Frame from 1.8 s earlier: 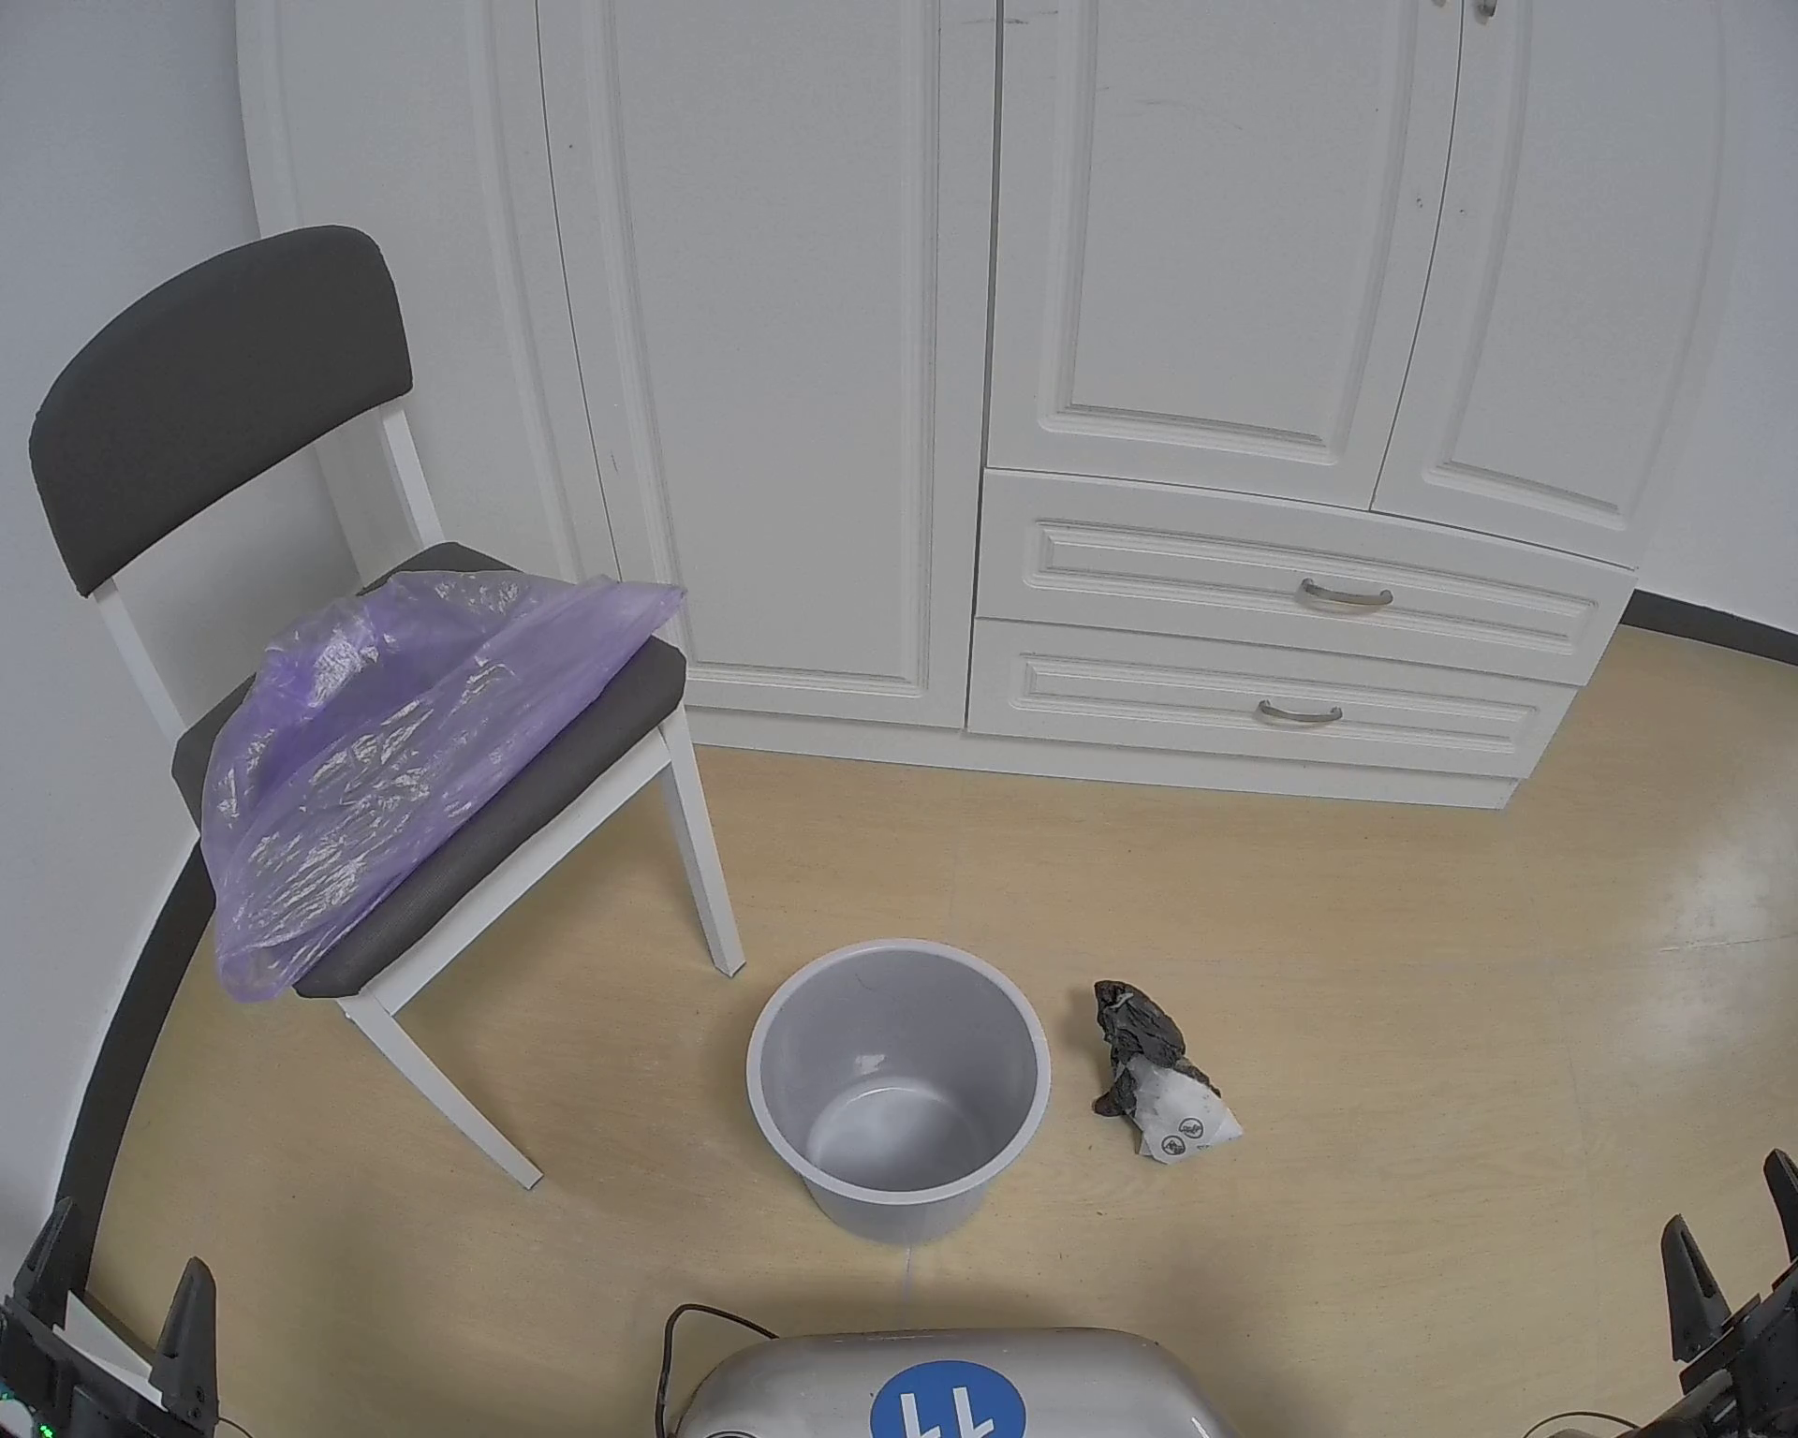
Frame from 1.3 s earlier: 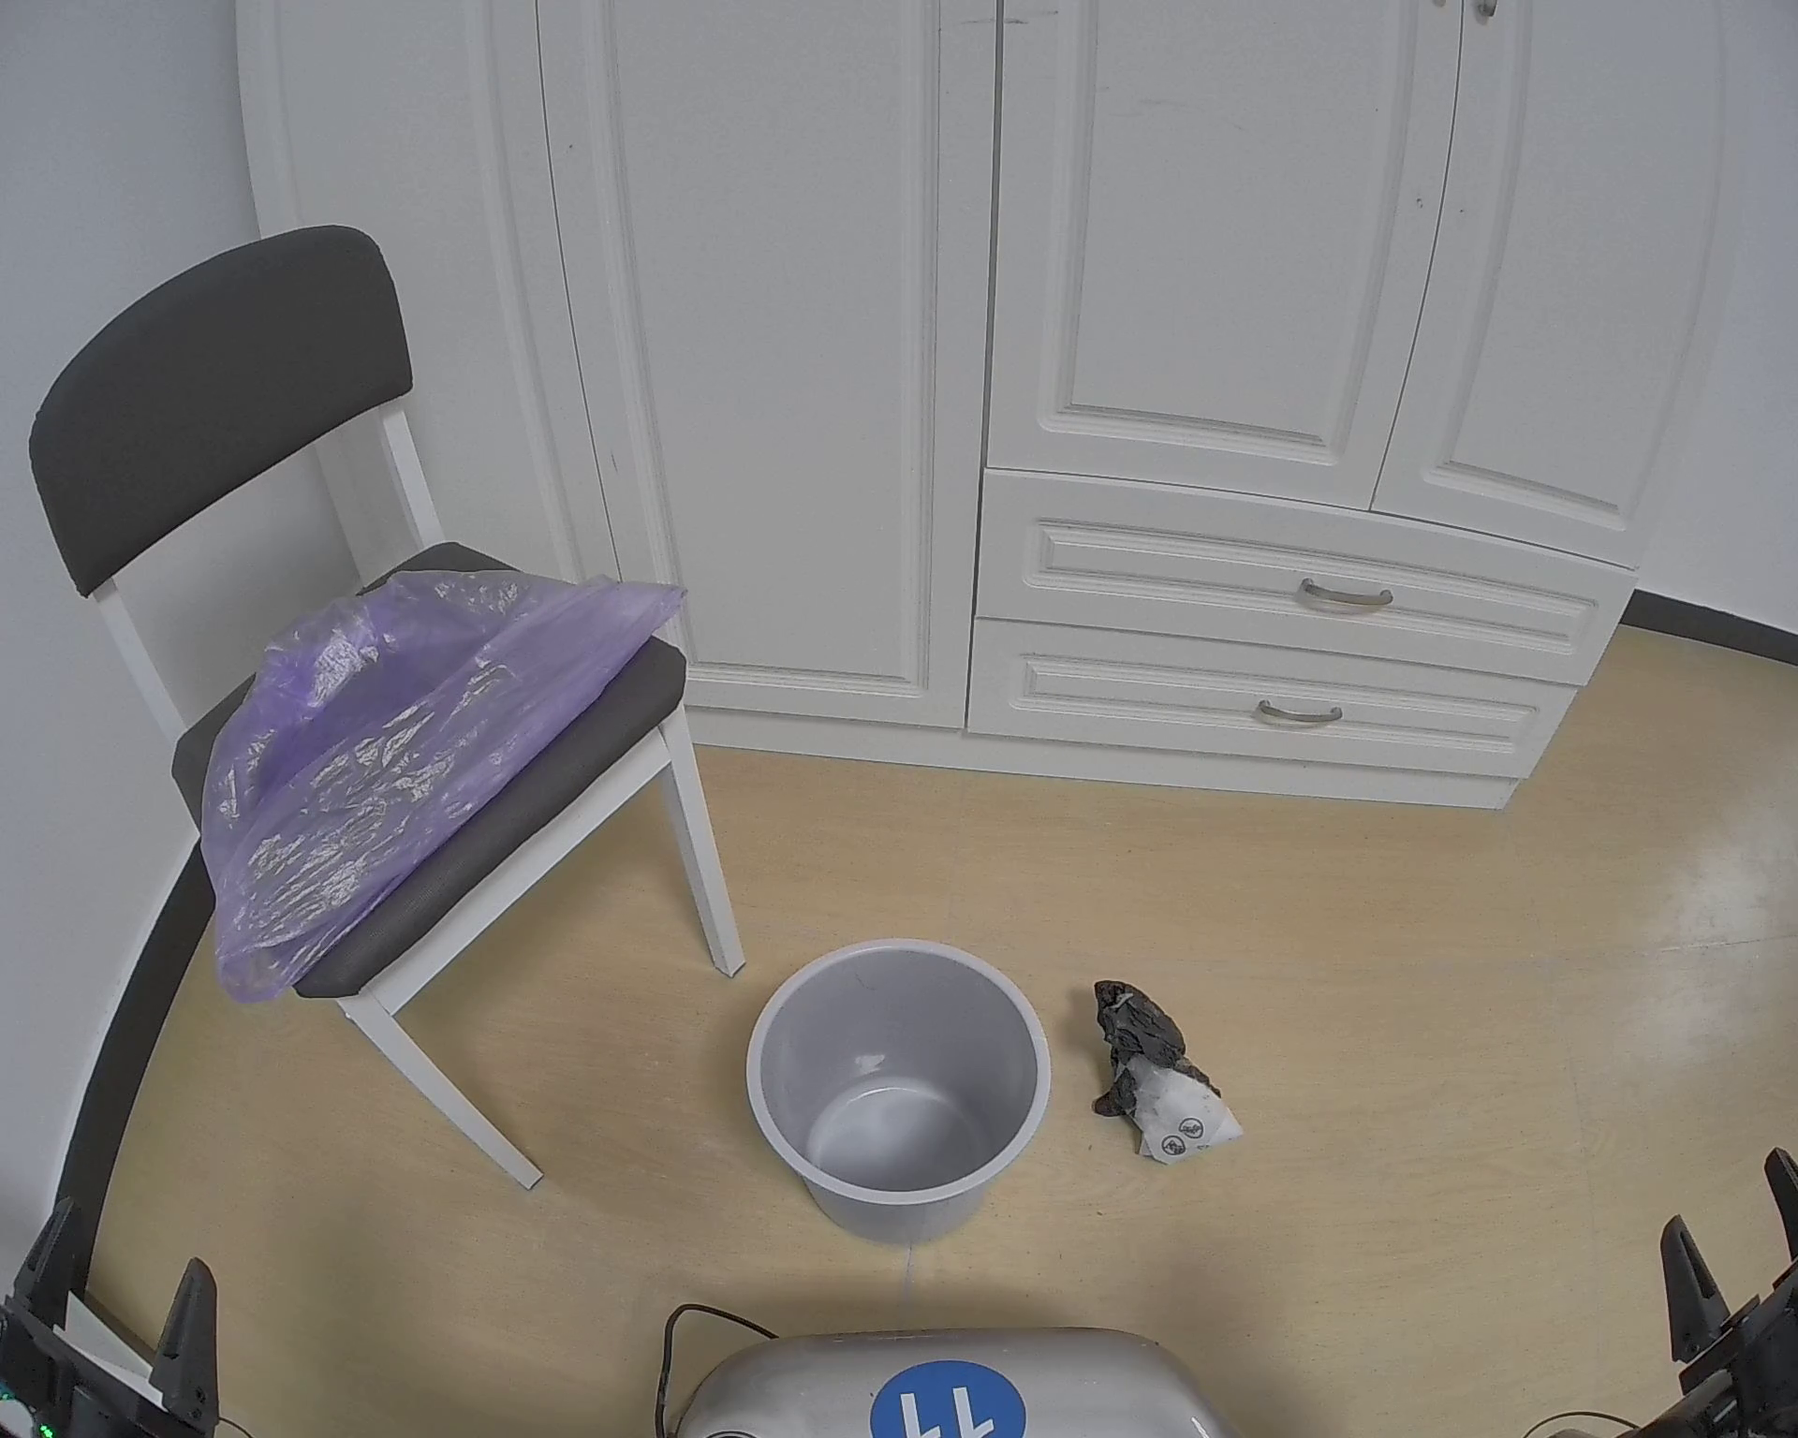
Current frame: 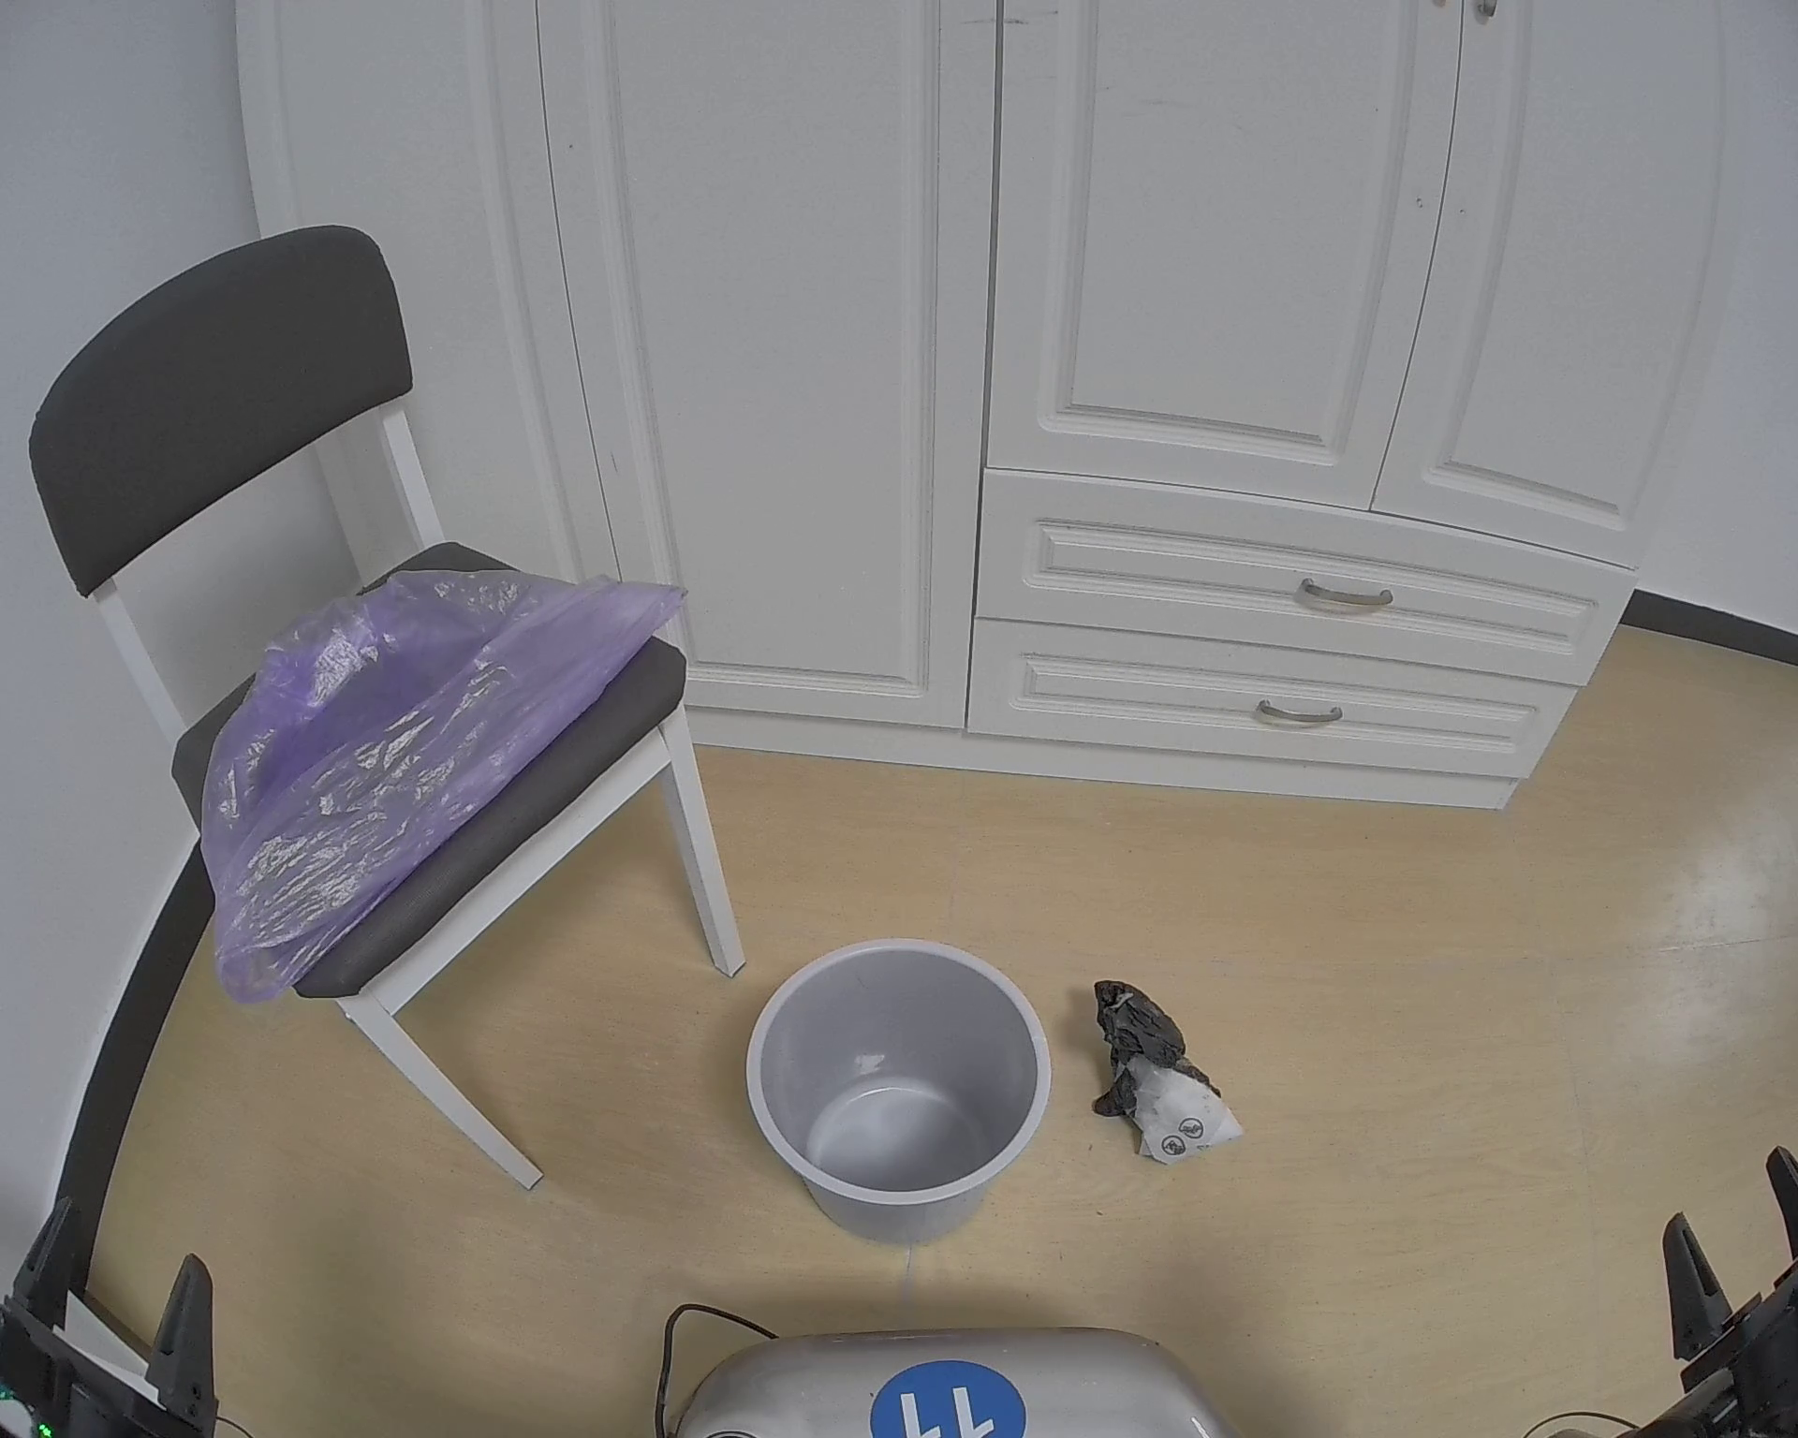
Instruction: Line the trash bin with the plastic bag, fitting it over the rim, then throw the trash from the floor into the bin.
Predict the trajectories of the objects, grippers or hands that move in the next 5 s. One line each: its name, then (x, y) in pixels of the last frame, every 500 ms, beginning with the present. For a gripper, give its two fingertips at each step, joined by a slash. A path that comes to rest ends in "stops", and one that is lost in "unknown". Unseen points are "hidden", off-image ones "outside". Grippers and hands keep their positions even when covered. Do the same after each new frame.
robot's left gripper: (74, 1206)/(193, 1258) (73, 1197)/(206, 1269) (76, 1196)/(210, 1272) (55, 1173)/(181, 1251) outside/(108, 1126) outside/(112, 992) (82, 848)/(201, 948) (143, 876)/(258, 966) (160, 891)/(273, 973) (148, 868)/(261, 936) (106, 862)/(223, 909)
robot's right gripper: (1676, 1221)/(1771, 1157) (1689, 1230)/(1795, 1106) (1722, 1186)/outside (1705, 1146)/(1792, 1045) (1743, 1000)/outside (1665, 755)/(1755, 756) (1601, 772)/(1699, 776) (1594, 777)/(1692, 781) (1598, 770)/(1696, 775) (1610, 764)/(1706, 773) (1619, 756)/(1711, 765)

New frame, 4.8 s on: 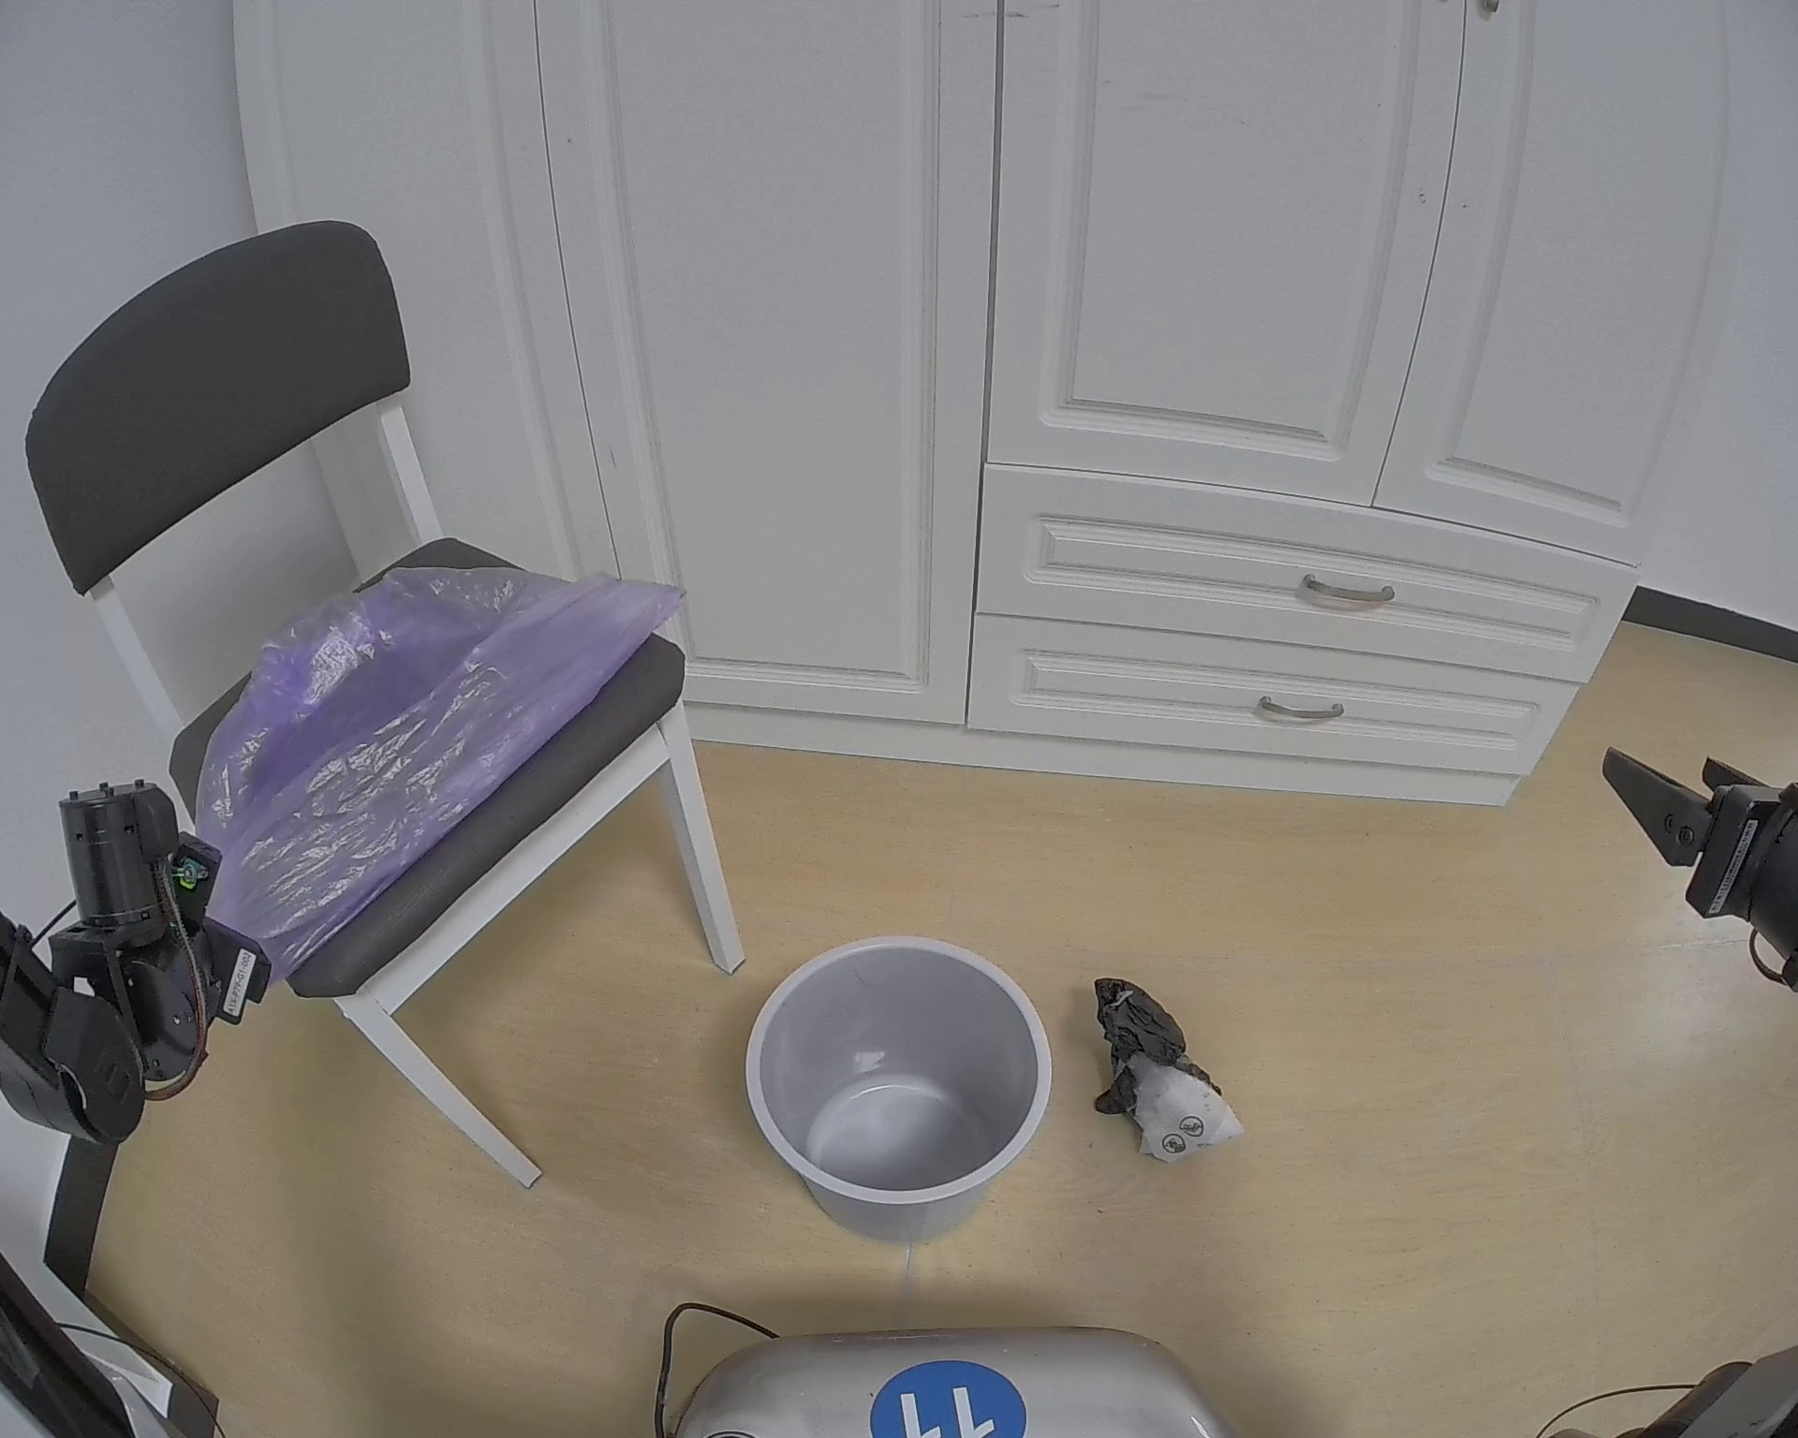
robot's left gripper: (128, 880)/(243, 941) (92, 876)/(211, 900) (116, 933)/(233, 948) (111, 920)/(229, 924) (111, 904)/(231, 907) (173, 917)/(180, 917) (179, 916)/(186, 916) (138, 933)/(255, 933) (123, 920)/(235, 912) (183, 922)/(189, 922) (210, 884)/(217, 883)
robot's right gripper: (1613, 760)/(1707, 770) (1625, 749)/(1716, 760) (1633, 739)/(1721, 752) (1629, 742)/(1717, 755) (1618, 753)/(1705, 761) (1621, 751)/(1707, 758) (1610, 759)/(1697, 762) (1610, 765)/(1696, 766) (1611, 765)/(1697, 765) (1604, 768)/(1692, 769) (1575, 618)/(1672, 637)

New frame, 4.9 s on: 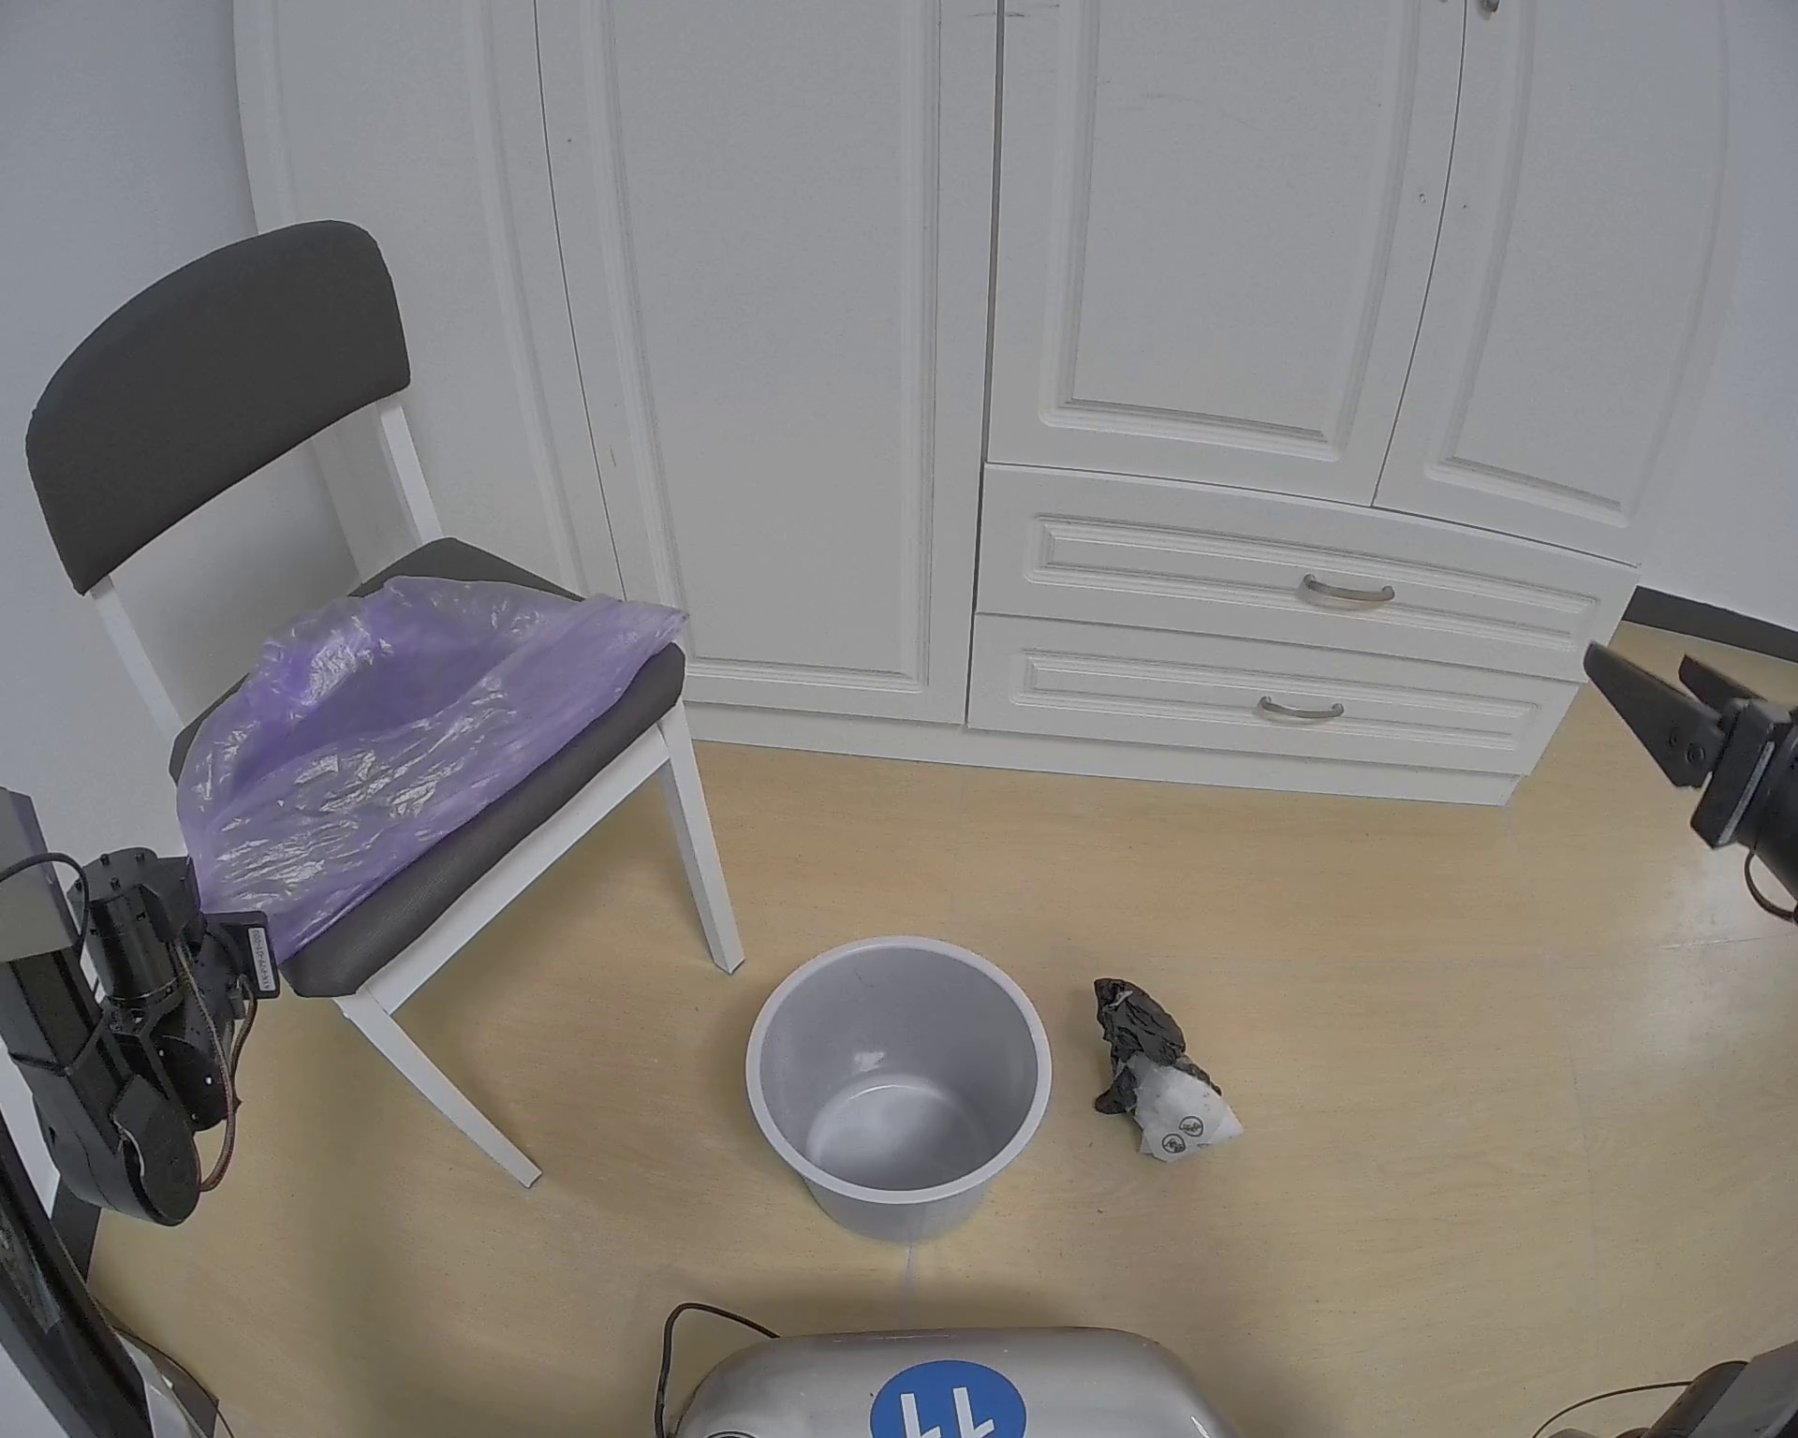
purple plastic bag: (391, 739) (451, 719) (512, 700) (572, 699) (632, 726) (692, 753) (714, 767) (685, 761) (697, 753) (707, 760) (701, 768)
robot's left gripper: (202, 900)/(208, 899) (262, 794)/(269, 794) (403, 647)/(412, 648) (474, 575)/(485, 576) (552, 514)/(565, 513) (562, 490)/(575, 490) (559, 480)/(572, 480) (564, 451)/(577, 450) (559, 424)/(573, 423) (552, 433)/(566, 431) (549, 437)/(563, 436)
robot's right gripper: (1593, 652)/(1683, 665) (1429, 630)/(1570, 634) (1351, 716)/(1509, 694) (1229, 880)/(1393, 823) (1105, 967)/(1272, 905) (1023, 985)/(1178, 963) (987, 953)/(1130, 961) (946, 974)/(1059, 988) (943, 1062)/(1042, 1089) (976, 1055)/(1076, 1072) (1010, 1055)/(1108, 1065)

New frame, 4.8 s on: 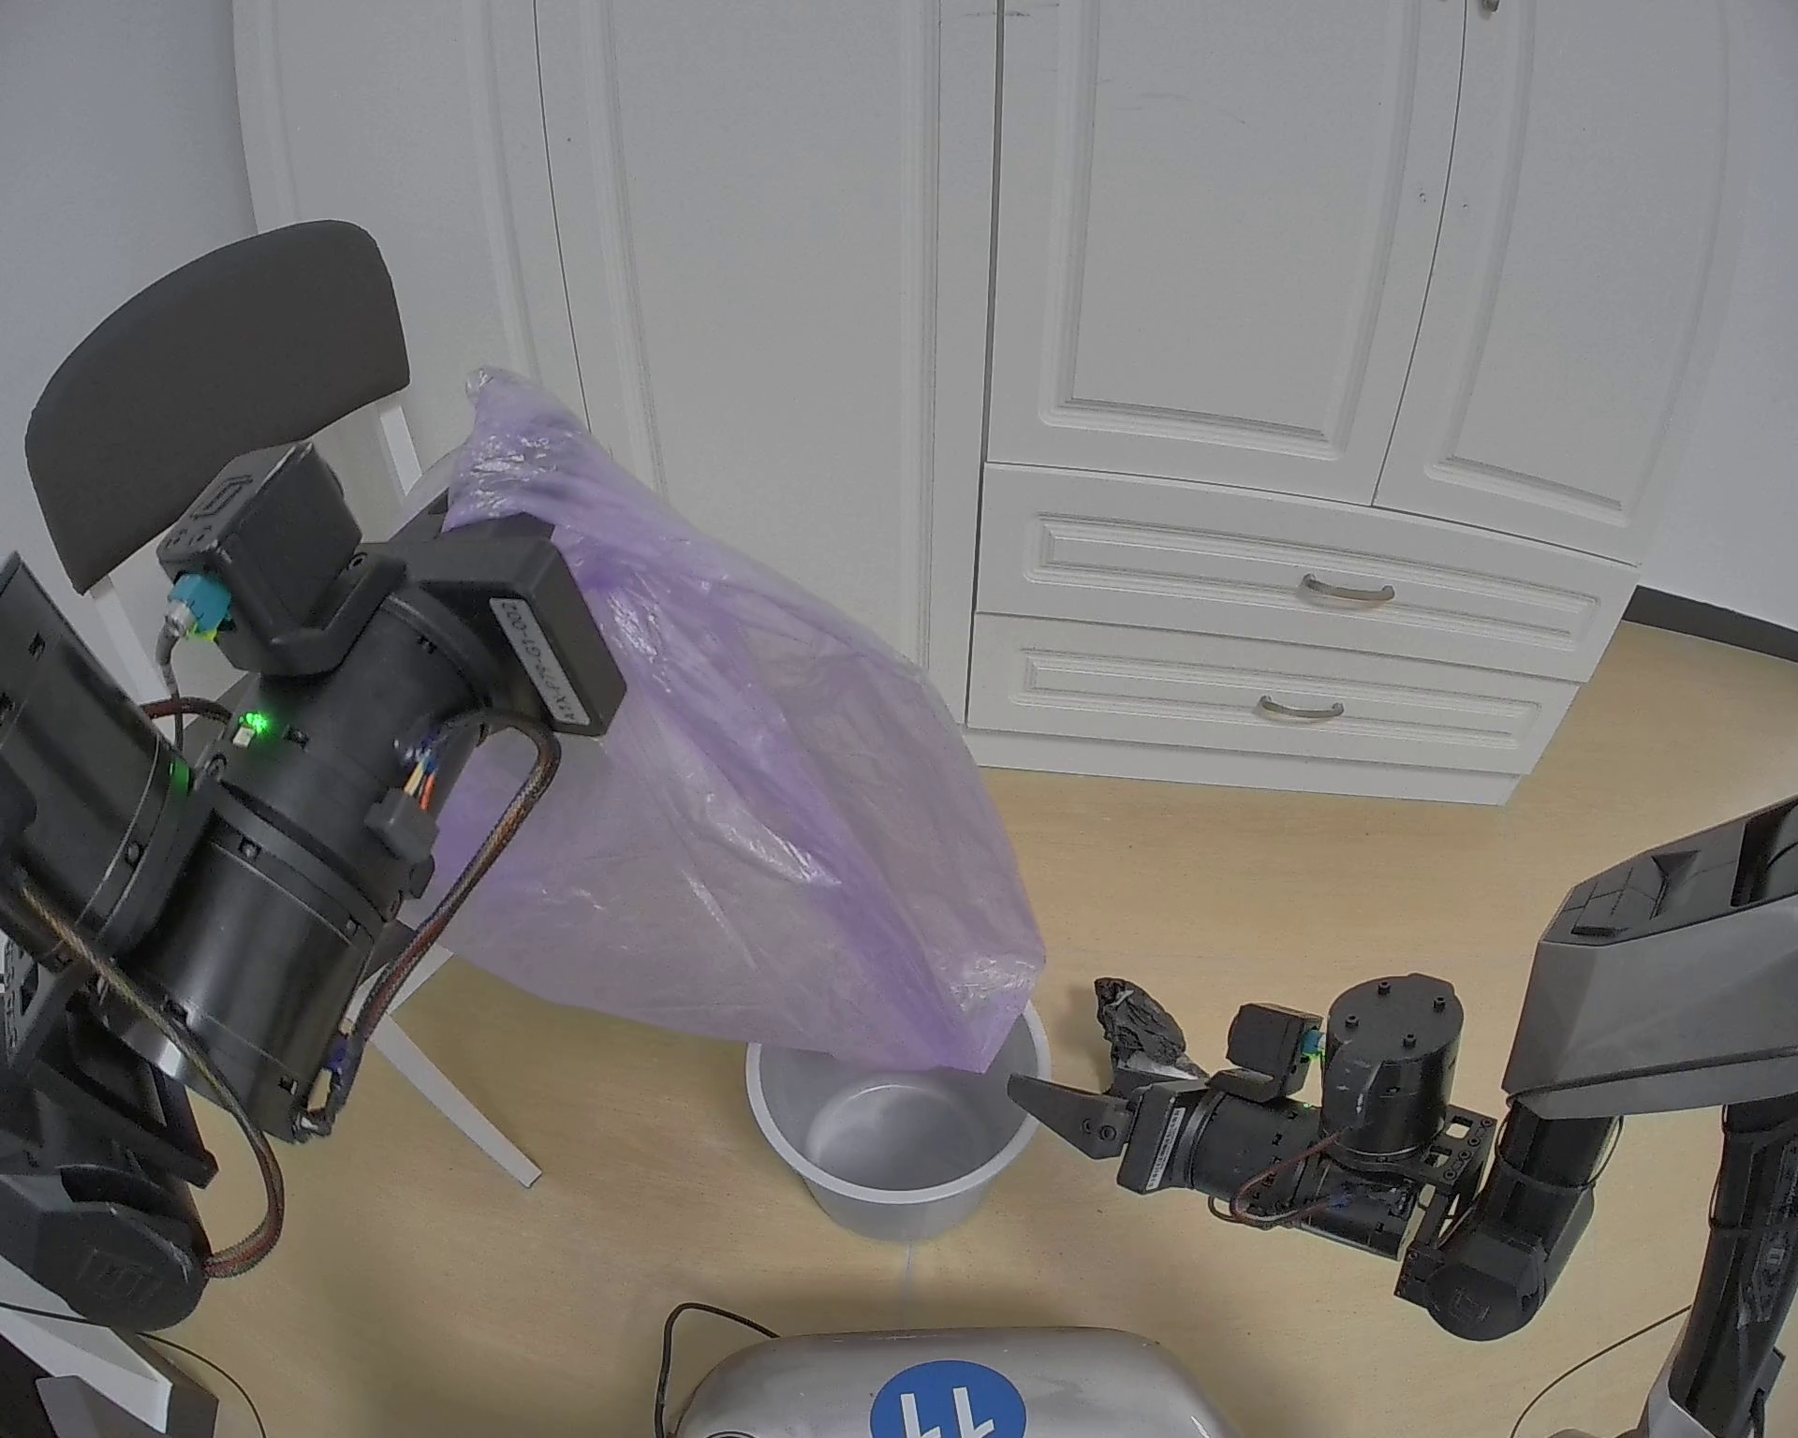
purple plastic bag: (711, 767) (685, 770) (742, 806) (750, 795) (747, 809) (809, 809) (891, 795) (966, 803) (1009, 821) (1006, 845) (1006, 918)
robot's left gripper: (547, 434)/(561, 433) (584, 449)/(598, 448) (667, 493)/(683, 493) (602, 421)/(617, 419) (599, 419)/(614, 418) (654, 510)/(669, 511) (687, 591)/(701, 592) (713, 684)/(727, 686) (710, 858)/(721, 863) (631, 832)/(640, 835) (654, 859)/(662, 862)
robot's right gripper: (1018, 1084)/(1121, 1077) (972, 1026)/(1070, 1054) (944, 1040)/(1044, 1066) (944, 1060)/(1045, 1085) (968, 1059)/(1033, 1076) (1018, 1014)/(1024, 1014) (1152, 881)/(1159, 879) (1260, 810)/(1268, 809) (1378, 737)/(1386, 735) (1390, 766)/(1397, 764) (1393, 882)/(1399, 878)

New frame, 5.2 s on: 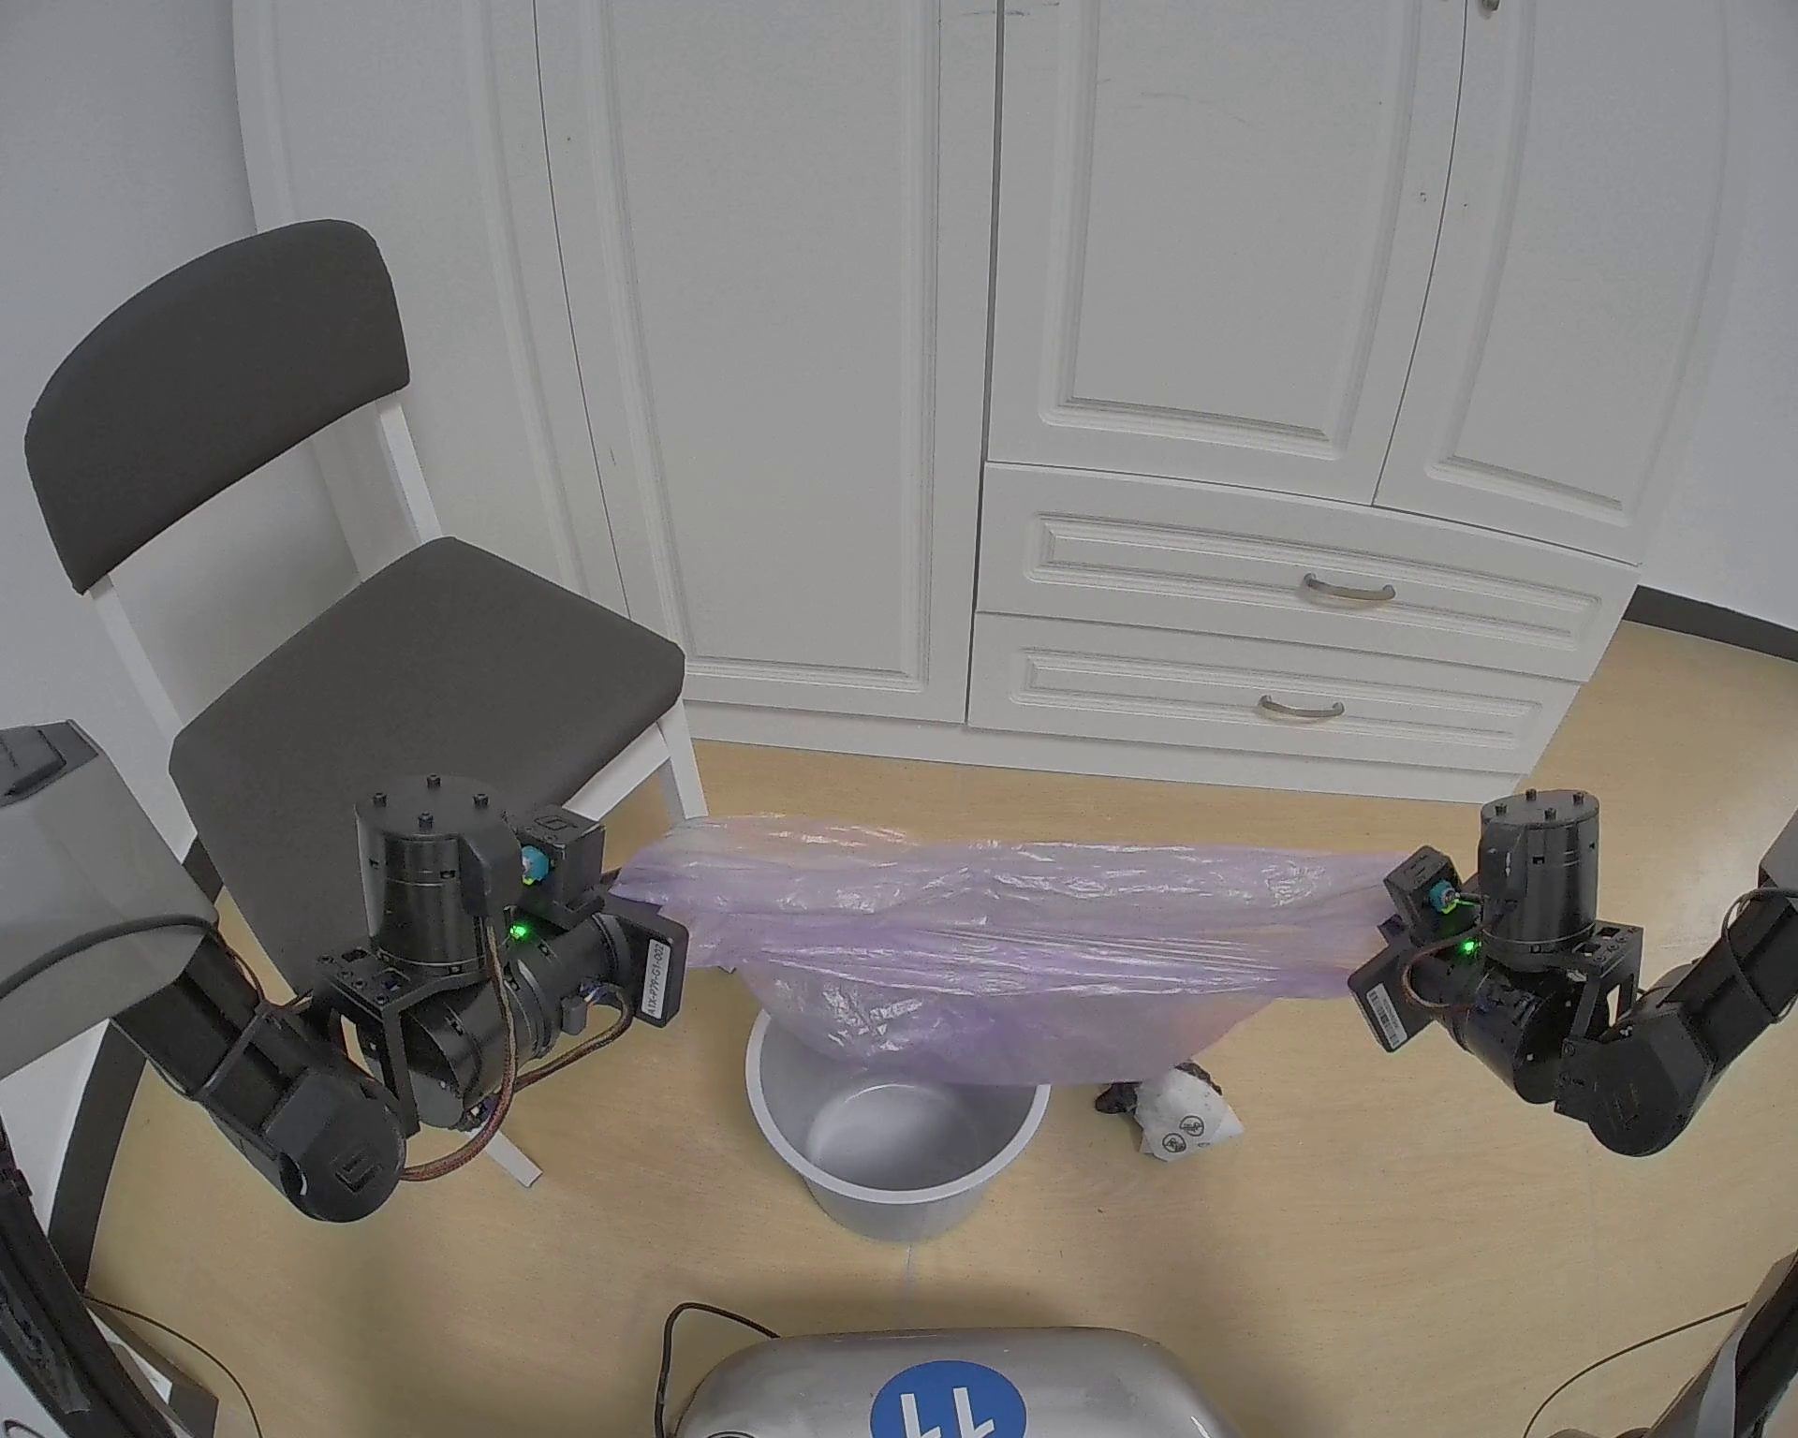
purple plastic bag: (1006, 946) (1000, 958) (994, 938) (1004, 933) (1026, 932) (1048, 973) (1043, 1020) (990, 1034) (946, 1040) (932, 1037) (919, 1045)
robot's left gripper: (647, 867)/(655, 870) (630, 860)/(638, 863) (614, 855)/(622, 858) (604, 849)/(612, 852) (677, 797)/(686, 801) (828, 837)/(838, 842) (910, 891)/(920, 895) (943, 909)/(953, 914) (951, 912)/(960, 916) (909, 904)/(918, 907) (883, 912)/(892, 915)
robot's right gripper: (1392, 915)/(1398, 910) (1397, 938)/(1403, 933) (1417, 949)/(1422, 944) (1427, 935)/(1432, 929) (1396, 866)/(1403, 860) (1332, 913)/(1338, 906) (1224, 973)/(1230, 967) (1096, 964)/(1102, 959) (1004, 976)/(1011, 972) (996, 962)/(1003, 958) (985, 970)/(992, 966)

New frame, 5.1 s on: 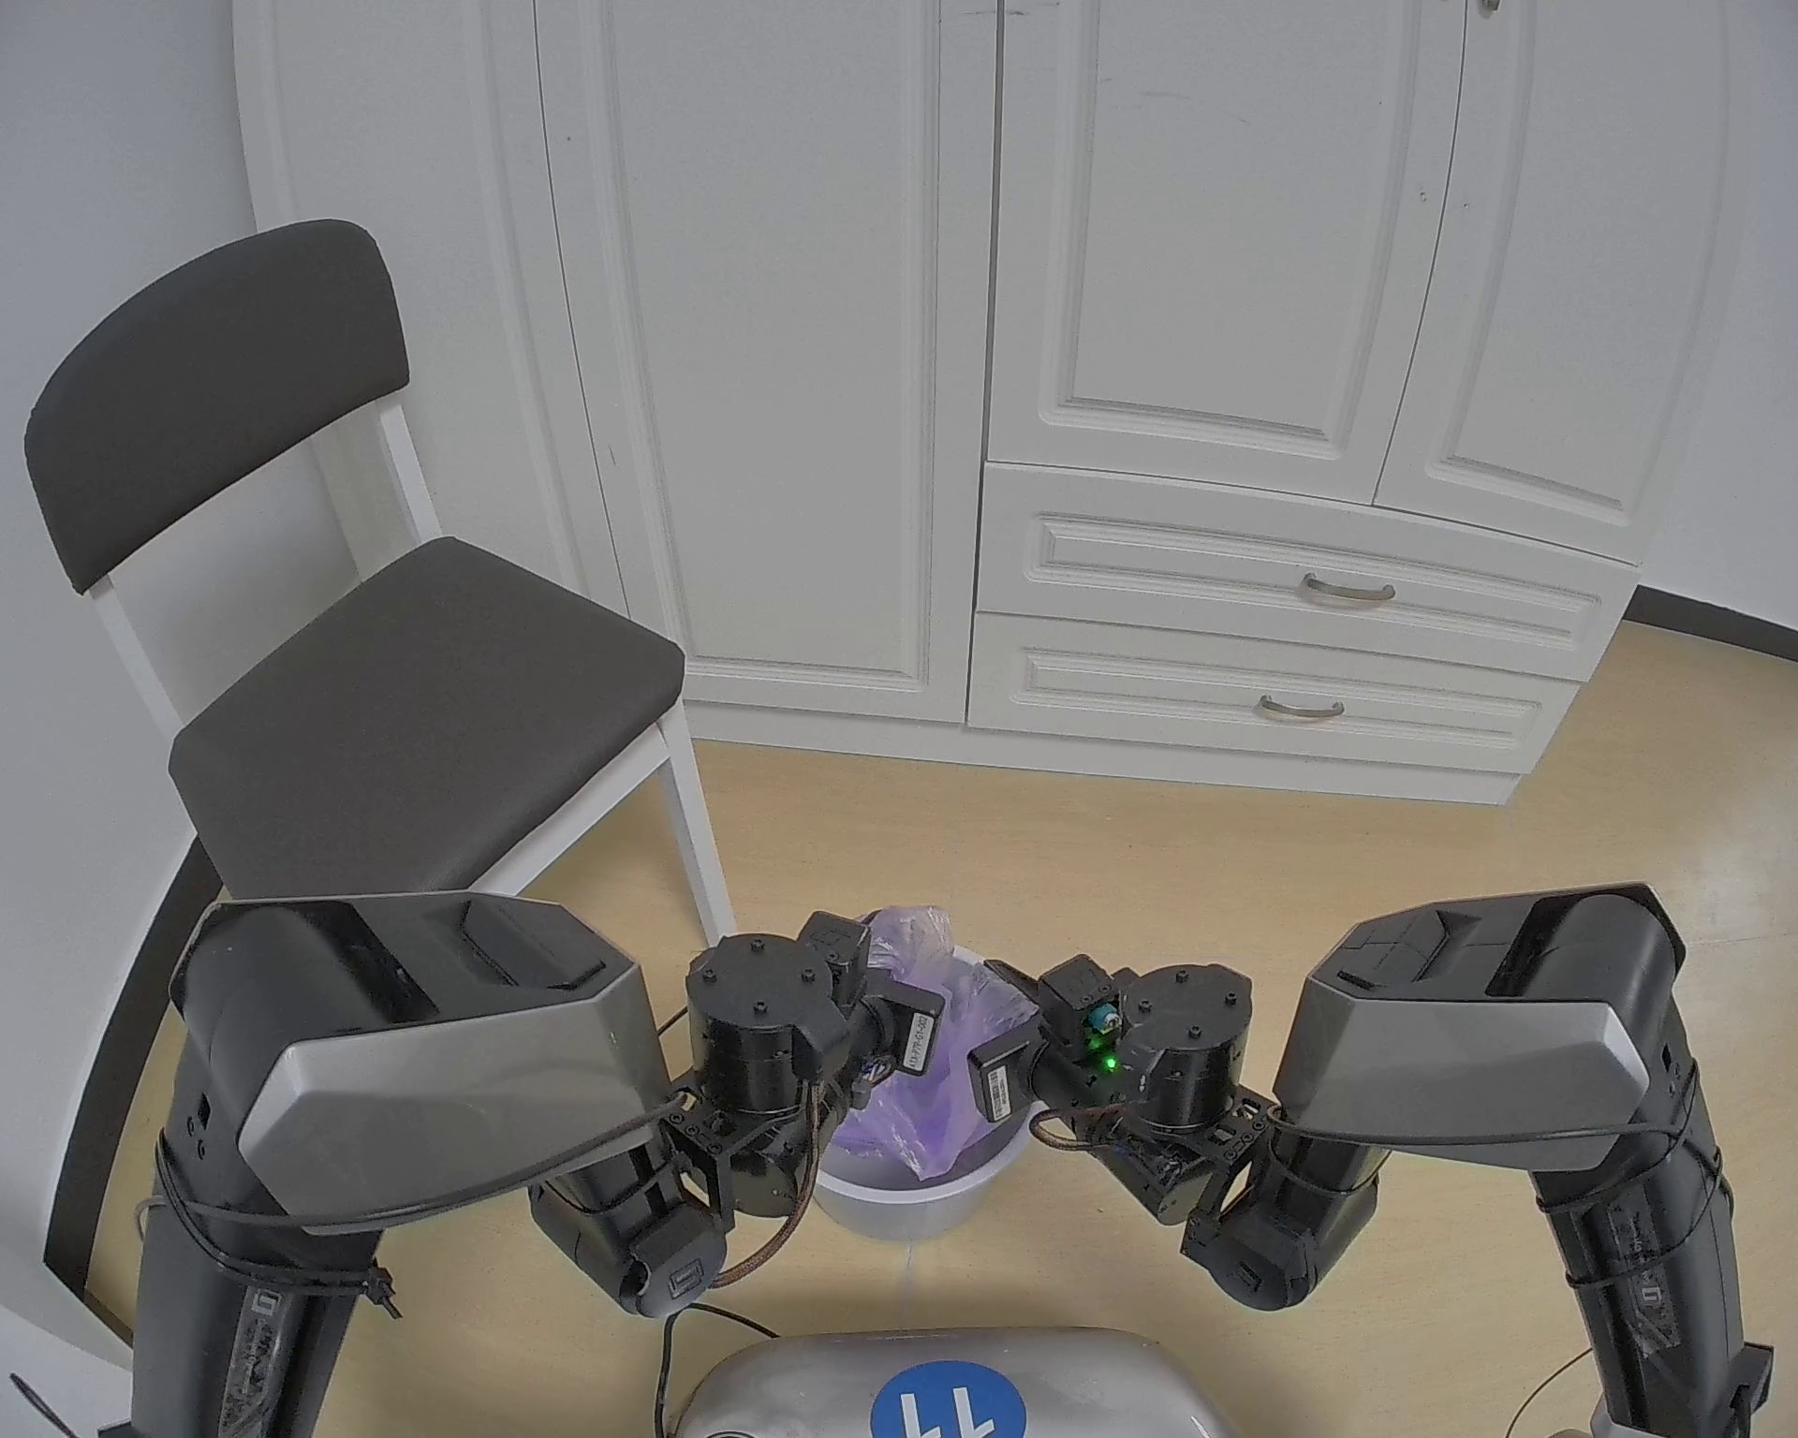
purple plastic bag: (916, 1048) (896, 1081) (901, 1097) (911, 1086) (927, 1074) (935, 1078) (937, 1077) (945, 1077) (940, 1067) stops
robot's left gripper: (879, 916)/(887, 919) (844, 930)/(853, 933) (844, 959)/(852, 963) (839, 958)/(847, 961) (877, 932)/(885, 933) (847, 968)/(854, 969) (765, 997)/(772, 998) (691, 1012)/(698, 1014) (643, 1013)/(650, 1014) stops
robot's right gripper: (984, 972)/(991, 968) (963, 1017)/(970, 1013) (977, 1021)/(984, 1018) (994, 1002)/(1000, 999) (1040, 986)/(1047, 984) (1051, 987)/(1057, 984) (1145, 994)/(1150, 992) (1200, 1029)/(1205, 1026) (1211, 1036)/(1216, 1033) (1244, 1022)/(1249, 1019) (1230, 1040)/(1235, 1037)

